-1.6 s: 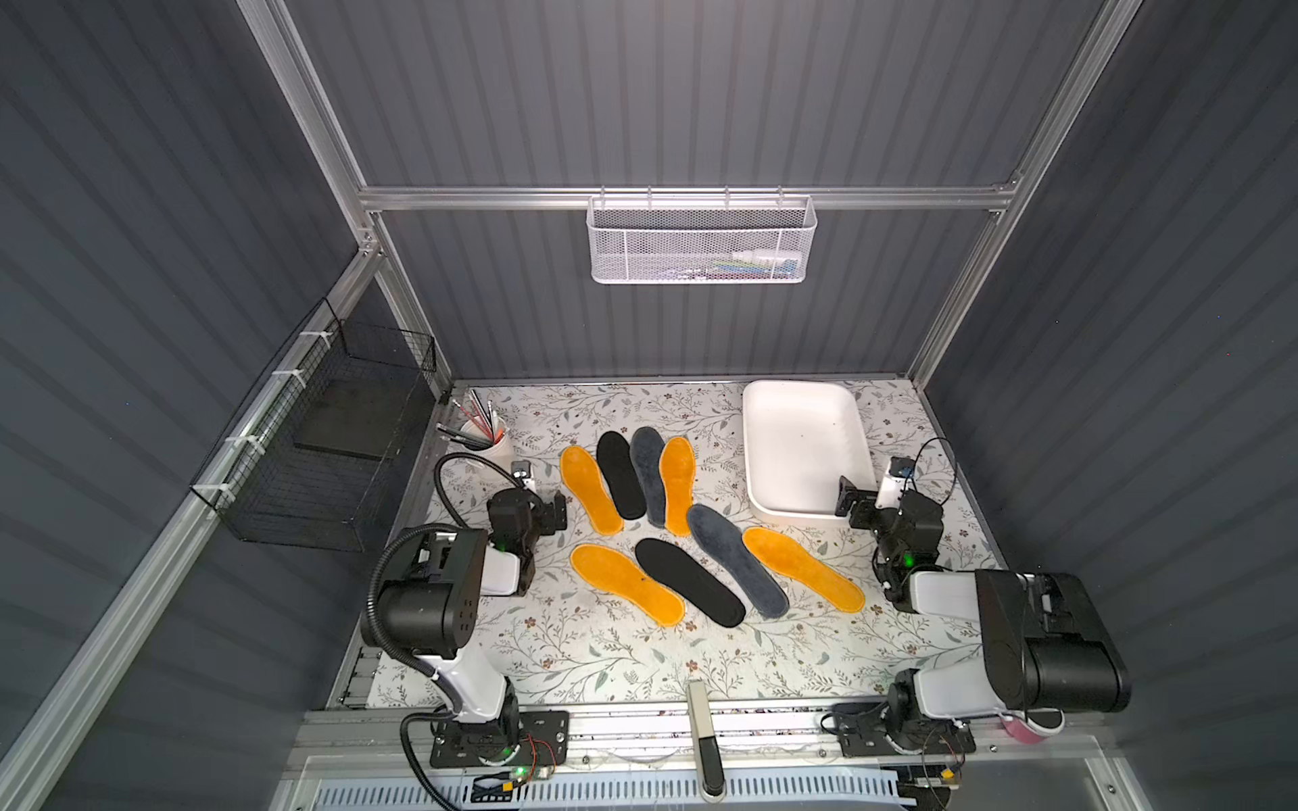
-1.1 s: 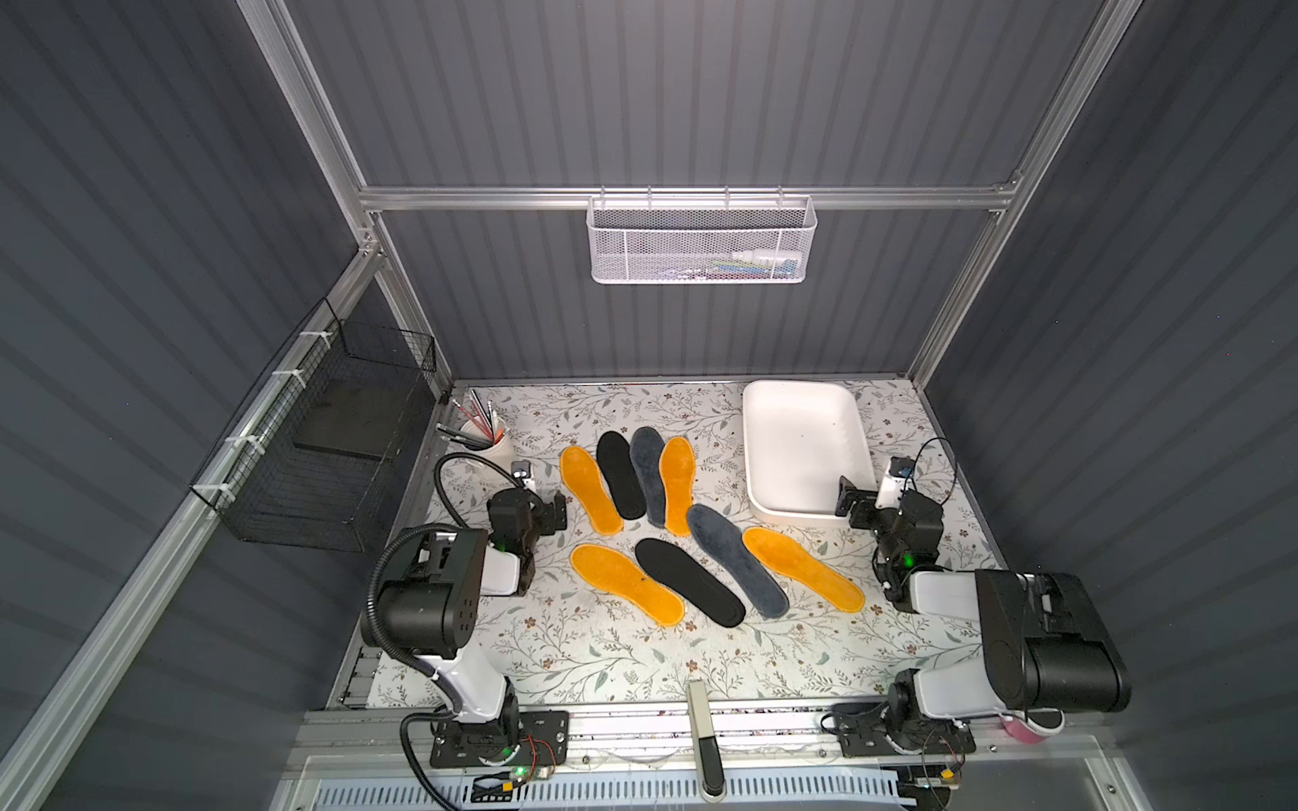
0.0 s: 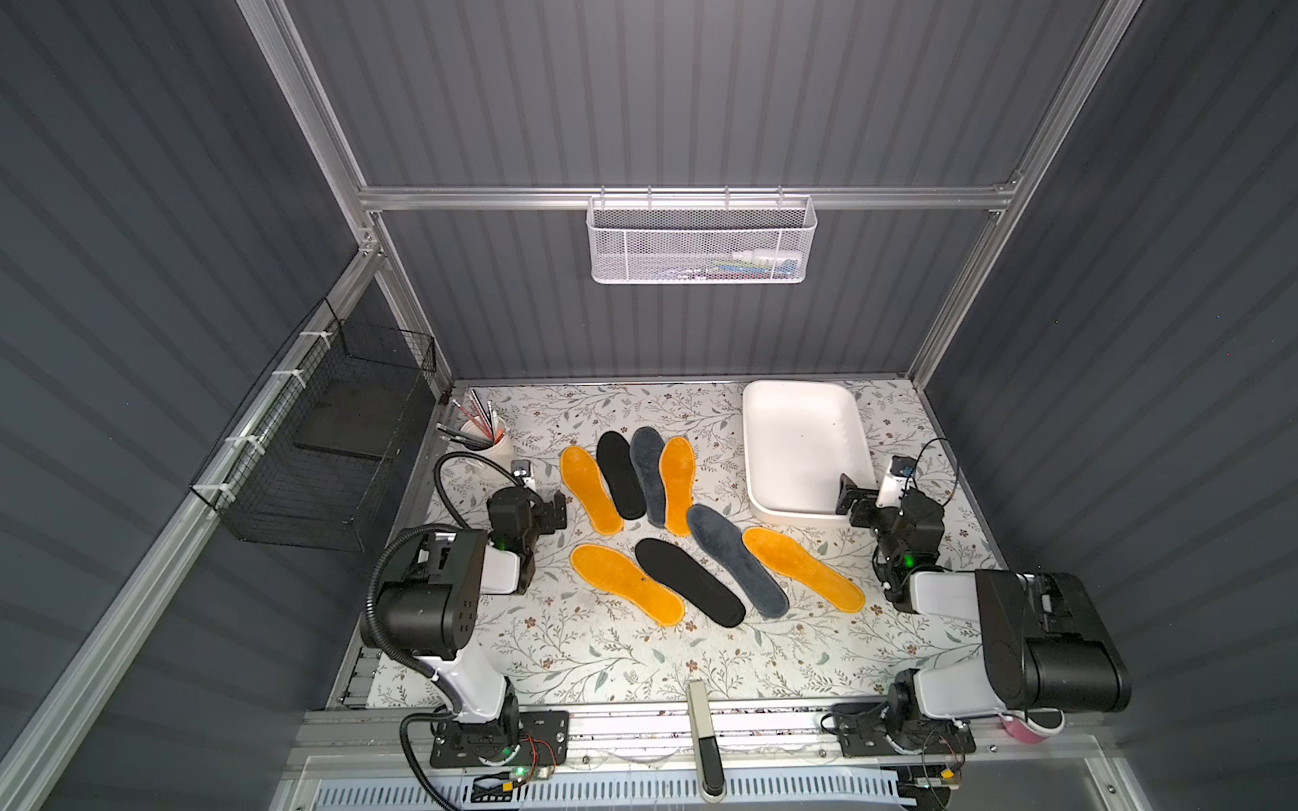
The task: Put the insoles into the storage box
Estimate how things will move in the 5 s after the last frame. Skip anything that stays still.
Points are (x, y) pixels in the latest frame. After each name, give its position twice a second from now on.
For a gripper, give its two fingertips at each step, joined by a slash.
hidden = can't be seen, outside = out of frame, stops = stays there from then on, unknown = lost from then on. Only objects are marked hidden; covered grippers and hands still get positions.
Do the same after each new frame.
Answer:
orange insole: (588, 489) (588, 489) (588, 489) (588, 489) (588, 489) (588, 489) (588, 489) (586, 489) (585, 489) (582, 491) (595, 461)
robot's left gripper: (510, 495)/(557, 493) (501, 459)/(549, 449) (531, 490)/(578, 477) (531, 506)/(575, 486) (550, 502)/(580, 487) (565, 506)/(589, 495) (572, 502)/(588, 496) (576, 500)/(585, 497) (581, 498)/(583, 497) (577, 501)/(579, 500) (576, 478)/(578, 477)
robot's right gripper: (843, 477)/(891, 481) (852, 470)/(903, 475) (833, 423)/(878, 424) (750, 476)/(791, 468) (732, 489)/(772, 475) (724, 490)/(761, 475) (721, 490)/(758, 475) (720, 488)/(756, 472) (720, 490)/(756, 475) (719, 490)/(756, 475) (710, 474)/(744, 460)

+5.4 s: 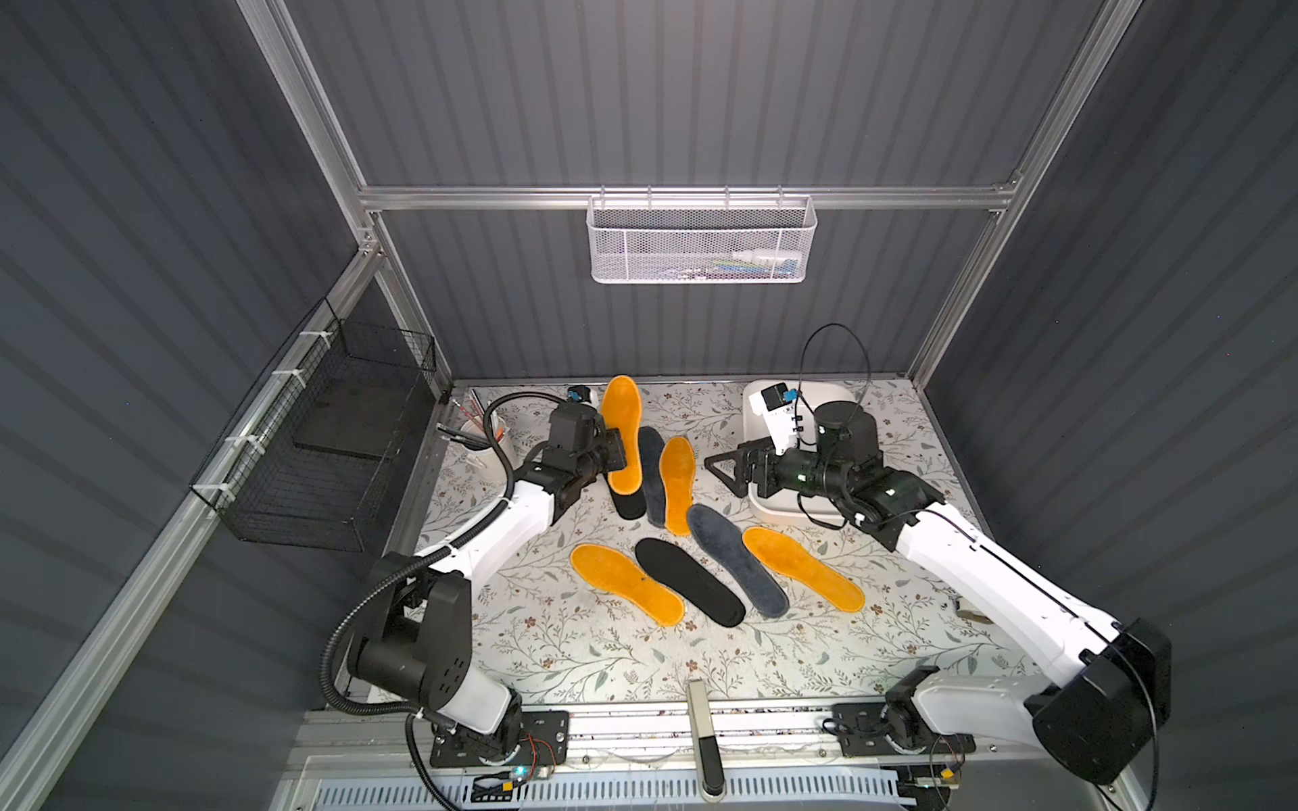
orange insole: (623, 430) (674, 419) (698, 414) (696, 411) (692, 410) (690, 410) (733, 394) (796, 416) (786, 443) (781, 450) (778, 454)
robot's left gripper: (617, 441)/(619, 440) (684, 430)/(685, 430) (688, 427)/(689, 427) (683, 425)/(684, 426) (682, 426)/(682, 426) (677, 425)/(684, 426) (644, 421)/(693, 427) (633, 429)/(683, 437) (631, 437)/(680, 446) stops
robot's right gripper: (707, 462)/(737, 449) (705, 436)/(736, 433) (706, 424)/(732, 426) (695, 414)/(713, 418) (690, 410)/(700, 412) (693, 410)/(694, 410) (731, 395)/(732, 395) (800, 420)/(801, 420) (786, 432)/(787, 433) (781, 443)/(782, 443) (778, 447)/(779, 447)

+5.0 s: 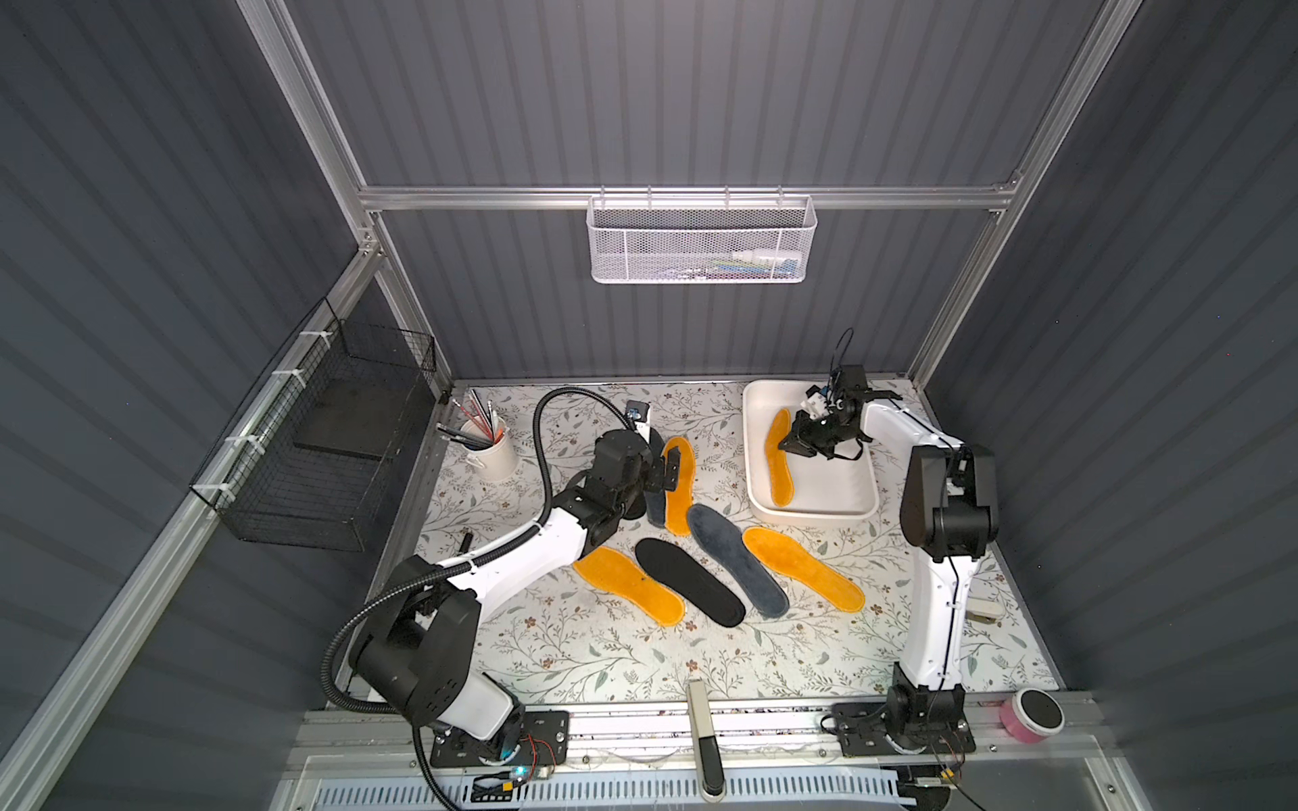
robot's left gripper: (628, 440)/(677, 451) (629, 438)/(678, 449) (630, 437)/(679, 448) (629, 438)/(678, 449) (614, 444)/(664, 449) (582, 504)/(632, 494) (558, 576)/(607, 558) (545, 578)/(592, 555) stops
robot's right gripper: (778, 447)/(779, 448) (772, 442)/(774, 443) (770, 444)/(776, 448) (772, 442)/(785, 450) (782, 410)/(798, 418) (744, 467)/(760, 468) (696, 560)/(713, 555) (659, 580)/(677, 570) (652, 592)/(671, 580) (655, 600)/(674, 589) (652, 604)/(671, 591)

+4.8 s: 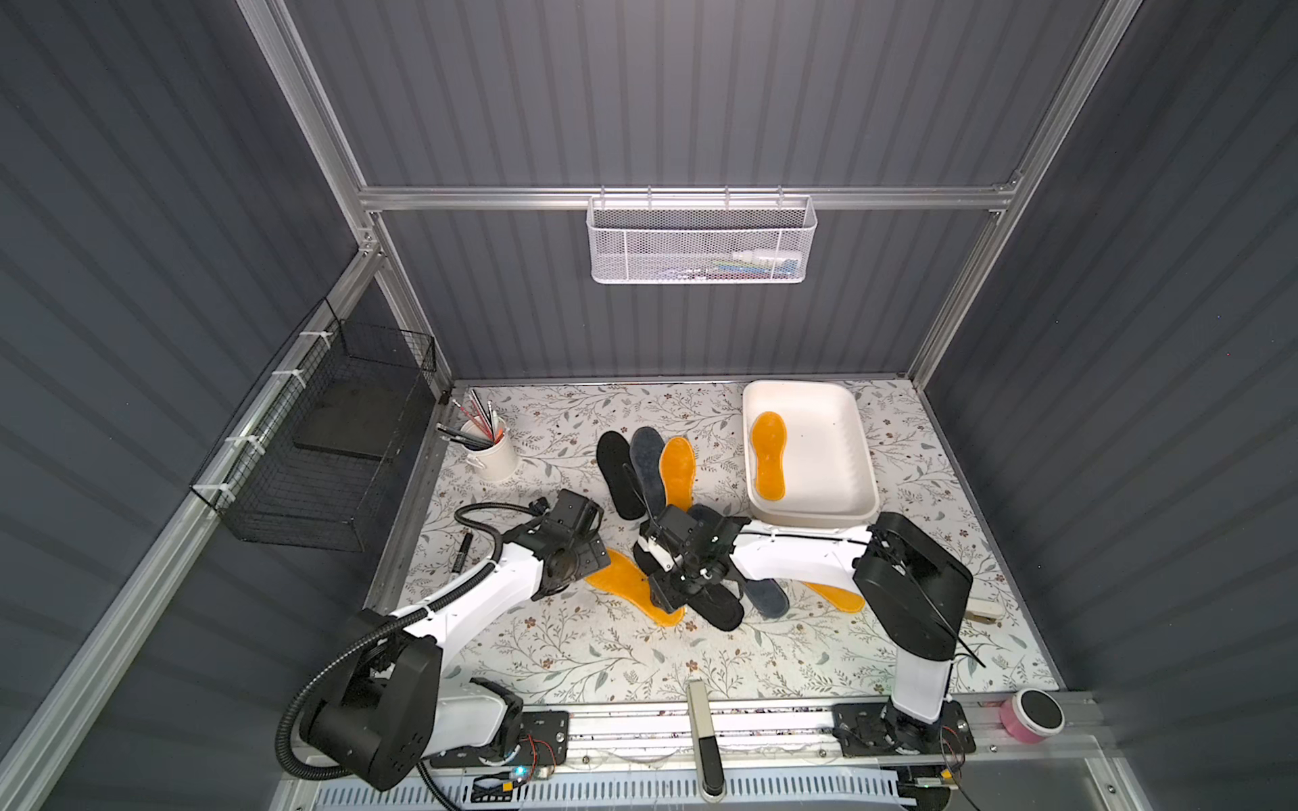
orange insole: (629, 582) (625, 585) (620, 589) (619, 590) (619, 590) (619, 590) (623, 592) (650, 572) (718, 505) (786, 438) (809, 442)
robot's left gripper: (548, 578)/(595, 555) (543, 584)/(591, 562) (541, 585)/(589, 562) (539, 588)/(587, 564) (533, 588)/(581, 564) (534, 586)/(581, 562) (533, 585)/(581, 561) (533, 575)/(581, 551) (543, 550)/(590, 528) (566, 524)/(611, 504) (573, 516)/(617, 497)
robot's right gripper: (653, 602)/(671, 590) (651, 607)/(669, 595) (639, 630)/(657, 615) (626, 606)/(645, 592) (628, 600)/(646, 589) (629, 603)/(642, 595) (630, 603)/(633, 601) (646, 592)/(648, 591) (683, 528)/(685, 527) (788, 448)/(790, 447) (828, 435)/(830, 435)

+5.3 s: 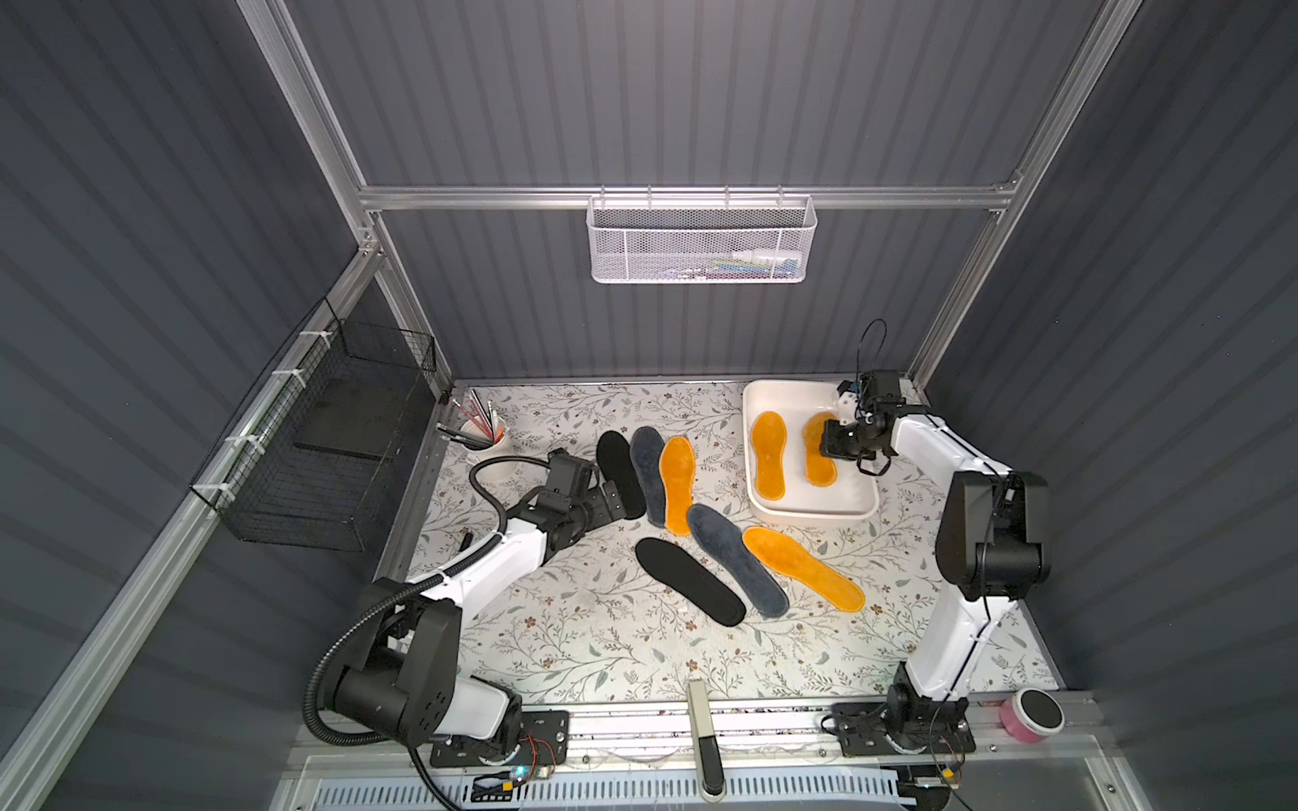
robot's left gripper: (573, 517)/(618, 499) (575, 512)/(620, 496) (573, 512)/(618, 497) (571, 509)/(617, 493) (583, 517)/(626, 499) (591, 502)/(628, 487) (593, 492)/(623, 483) (599, 493)/(623, 487) (609, 493)/(625, 489) (613, 493)/(613, 493) (602, 499)/(602, 499)
robot's right gripper: (821, 448)/(823, 449) (818, 456)/(820, 457) (819, 457)/(827, 458) (818, 445)/(833, 447) (820, 418)/(837, 421) (808, 445)/(825, 446) (801, 446)/(817, 447) (799, 449)/(814, 450) (799, 449)/(814, 450) (797, 454)/(810, 454) (790, 462)/(803, 463)

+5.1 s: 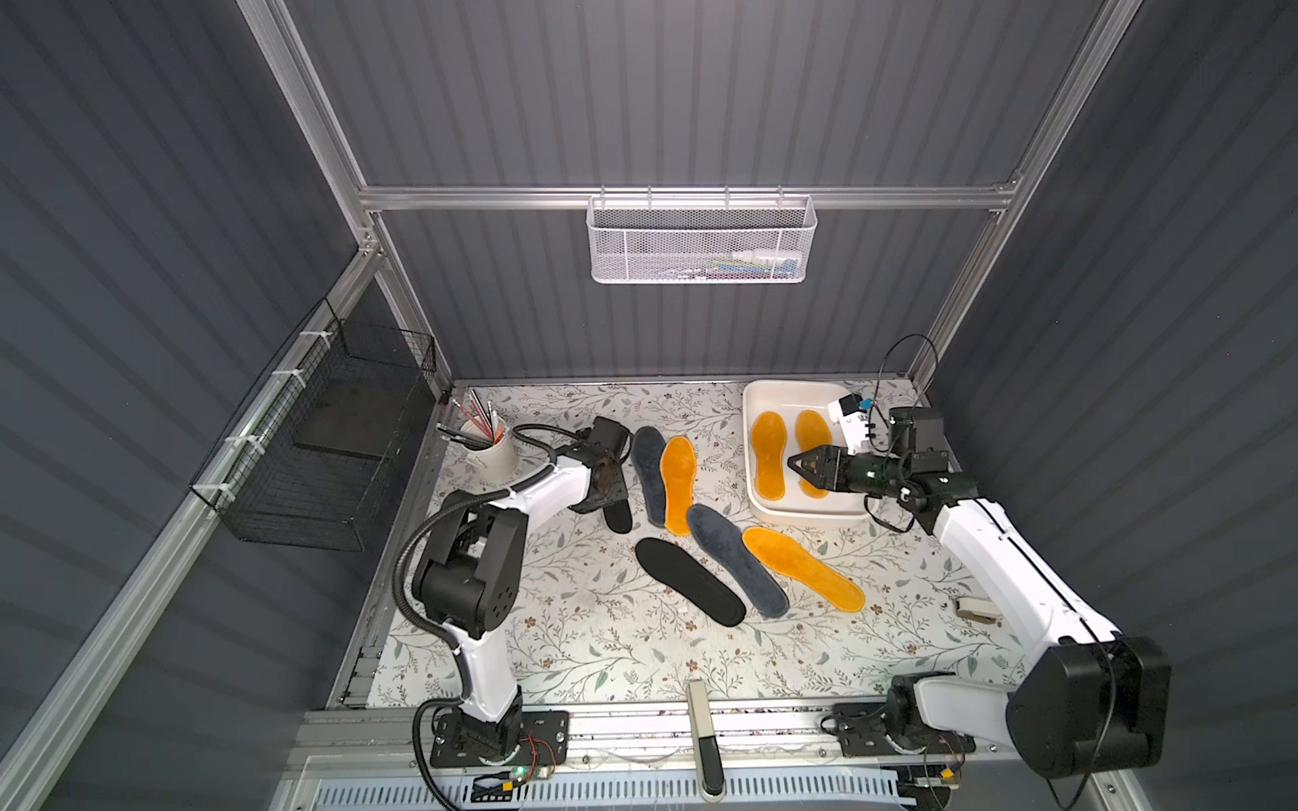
black insole: (610, 487) (649, 452) (690, 435) (692, 434) (696, 433) (698, 432) (698, 433) (698, 434) (753, 432) (792, 431) (785, 428)
robot's left gripper: (602, 495)/(602, 495) (645, 472)/(646, 472) (681, 456)/(682, 455) (682, 455)/(683, 455) (685, 455)/(686, 455) (688, 454)/(688, 454) (686, 454)/(690, 453) (665, 456)/(693, 453) (629, 465)/(672, 458) (618, 473)/(662, 465) (611, 476)/(656, 469)
robot's right gripper: (789, 462)/(801, 464) (755, 469)/(764, 470) (719, 470)/(726, 471) (707, 462)/(717, 462) (709, 464)/(721, 462) (707, 458)/(715, 456) (707, 453)/(708, 452) (712, 457)/(713, 456) (773, 448)/(774, 448) (802, 451)/(803, 451) (791, 444)/(792, 444)

